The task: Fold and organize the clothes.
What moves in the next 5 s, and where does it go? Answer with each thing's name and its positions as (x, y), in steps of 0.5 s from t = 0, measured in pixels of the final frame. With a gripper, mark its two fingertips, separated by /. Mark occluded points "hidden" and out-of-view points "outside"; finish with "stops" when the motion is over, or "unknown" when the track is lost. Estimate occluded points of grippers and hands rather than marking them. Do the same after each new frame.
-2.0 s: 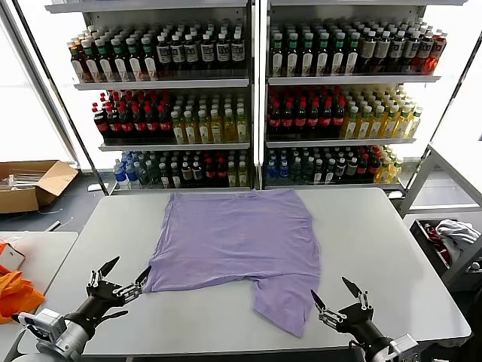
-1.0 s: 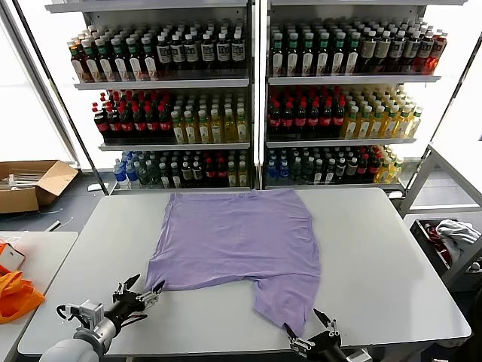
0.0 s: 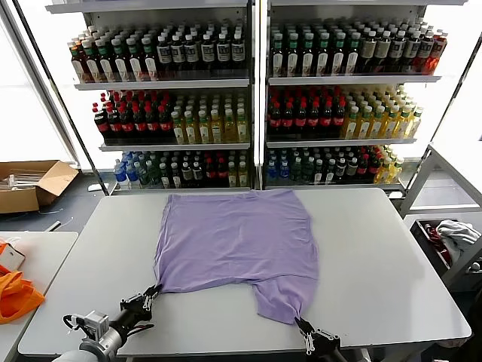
purple T-shirt: (242, 248) (242, 253) (242, 263) (240, 259) (240, 249) (238, 243) (237, 242) (237, 242) (237, 242) (236, 243) (234, 244)
robot's left gripper: (162, 286)/(163, 286) (159, 286)/(160, 286) (154, 295)/(156, 296) (155, 285)/(157, 286) (153, 267)/(154, 268) (158, 250)/(160, 251) (154, 240)/(163, 243) (137, 243)/(162, 252) (144, 258)/(171, 267) (148, 260)/(168, 265) (154, 264)/(159, 265)
robot's right gripper: (298, 318)/(296, 319) (306, 330)/(304, 331) (309, 330)/(306, 332) (317, 297)/(315, 298) (319, 258)/(317, 259) (296, 237)/(294, 237) (298, 226)/(286, 229) (326, 237)/(300, 244) (330, 265)/(304, 269) (318, 270)/(307, 272) (310, 278)/(308, 278)

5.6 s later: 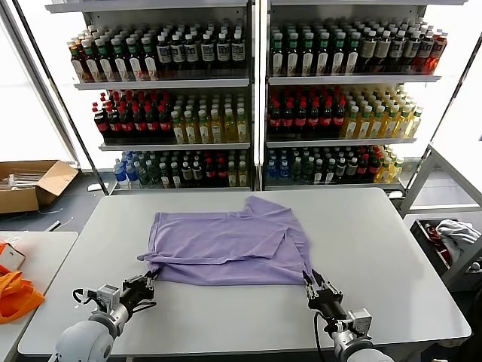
purple T-shirt: (231, 245) (231, 246) (231, 247) (233, 253) (233, 265) (232, 277) (233, 284) stops
robot's left gripper: (160, 269)/(162, 270) (161, 272)/(163, 273) (160, 274)/(162, 274) (159, 279)/(160, 280) (159, 286)/(160, 286) (149, 308)/(151, 308) (133, 303)/(149, 306) (121, 280)/(152, 286) (134, 262)/(160, 269) (140, 241)/(164, 247) (143, 234)/(166, 239)
robot's right gripper: (311, 272)/(297, 274) (313, 274)/(289, 278) (303, 277)/(295, 278) (307, 286)/(305, 287) (309, 302)/(307, 302) (312, 316)/(309, 317) (324, 304)/(305, 311) (324, 264)/(298, 278) (315, 233)/(292, 244) (306, 225)/(284, 234) (296, 228)/(275, 237)

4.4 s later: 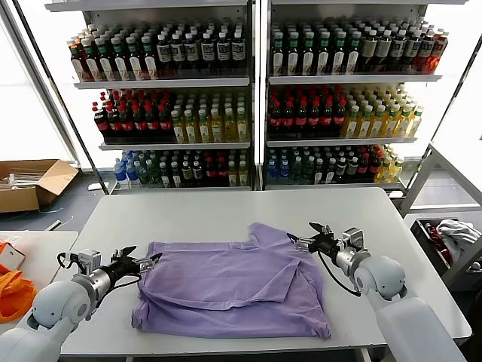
purple T-shirt: (233, 286) (233, 286) (232, 286) (232, 285) (232, 285) (231, 283) (230, 292) (232, 302) stops
robot's left gripper: (139, 245)/(163, 251) (143, 235)/(166, 240) (145, 239)/(167, 245) (154, 248)/(162, 251) (159, 247)/(160, 248) (157, 238)/(158, 239) (156, 247)/(157, 248) (160, 276)/(161, 277) (144, 279)/(157, 286) (131, 269)/(160, 279) (121, 287)/(153, 286)
robot's right gripper: (308, 225)/(286, 235) (297, 227)/(277, 236) (288, 235)/(275, 241) (281, 242)/(279, 243) (282, 236)/(280, 236) (285, 232)/(283, 233) (291, 257)/(289, 258) (295, 287)/(293, 288) (305, 296)/(296, 304) (327, 266)/(303, 282) (355, 257)/(327, 270)

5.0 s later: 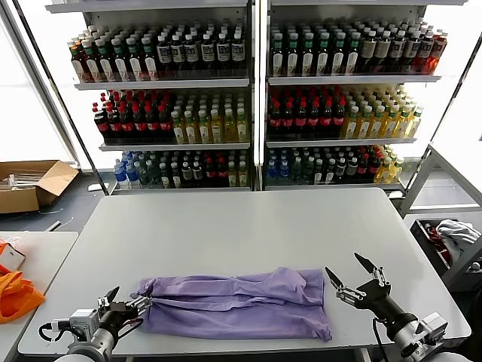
purple T-shirt: (233, 305) (235, 305) (236, 305) (212, 304) (177, 296) (168, 293) (181, 297) (194, 300) (196, 301) stops
robot's left gripper: (121, 287)/(153, 286) (131, 303)/(151, 299) (148, 304)/(151, 304) (135, 294)/(137, 293) (78, 249)/(80, 249) (113, 237)/(116, 237) (175, 257)/(177, 257) (213, 281)/(215, 281) (221, 282)/(230, 283) (175, 262)/(200, 263) (148, 273)/(176, 271)
robot's right gripper: (355, 257)/(327, 270) (367, 259)/(338, 271) (367, 258)/(337, 271) (372, 256)/(343, 268) (376, 257)/(346, 268) (379, 258)/(349, 269) (379, 260)/(349, 269) (374, 261)/(344, 271) (368, 261)/(338, 271) (365, 263)/(335, 273) (370, 267)/(339, 277)

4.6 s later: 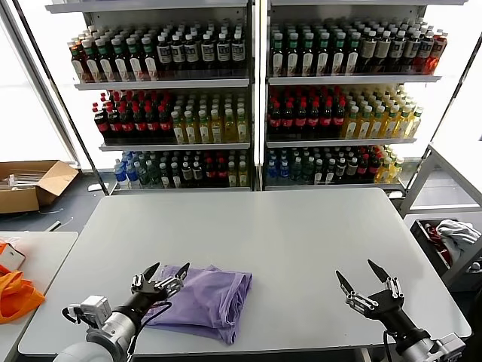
purple T-shirt: (198, 302) (199, 302) (200, 302) (197, 301) (165, 292) (97, 276) (120, 275) (193, 282) (223, 282) (230, 285) (234, 285)
robot's left gripper: (163, 263)/(190, 263) (149, 277)/(177, 275) (159, 286)/(180, 283) (169, 287)/(174, 286) (137, 272)/(139, 272) (56, 244)/(58, 244) (133, 251)/(135, 251) (233, 271)/(235, 271) (252, 249)/(263, 248) (212, 226)/(236, 224) (193, 226)/(218, 223)
robot's right gripper: (366, 263)/(336, 273) (369, 267)/(339, 277) (370, 268)/(340, 277) (373, 268)/(342, 277) (373, 267)/(342, 276) (368, 267)/(338, 276) (368, 270)/(338, 279) (366, 272)/(336, 281) (348, 269)/(319, 276) (305, 282)/(279, 287) (274, 292)/(258, 293)

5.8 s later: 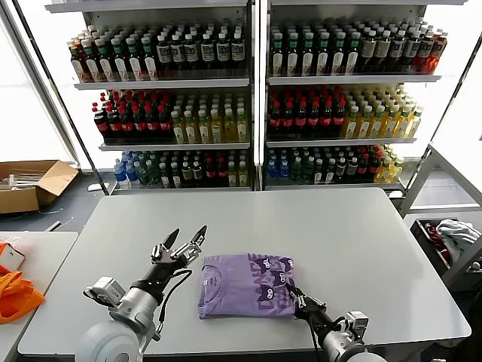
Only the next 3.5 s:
purple T-shirt: (247, 286) (257, 286) (267, 285) (273, 285) stops
robot's left gripper: (181, 229)/(206, 226) (182, 232)/(207, 228) (177, 233)/(203, 230) (172, 236)/(198, 234) (167, 234)/(193, 232) (154, 229)/(183, 230) (131, 224)/(162, 227) (120, 230)/(151, 235)
robot's right gripper: (285, 288)/(284, 288) (323, 278)/(315, 279) (318, 247)/(292, 252) (274, 275)/(247, 283) (303, 241)/(273, 249) (382, 233)/(349, 236) (421, 240)/(385, 240) (425, 246)/(389, 247)

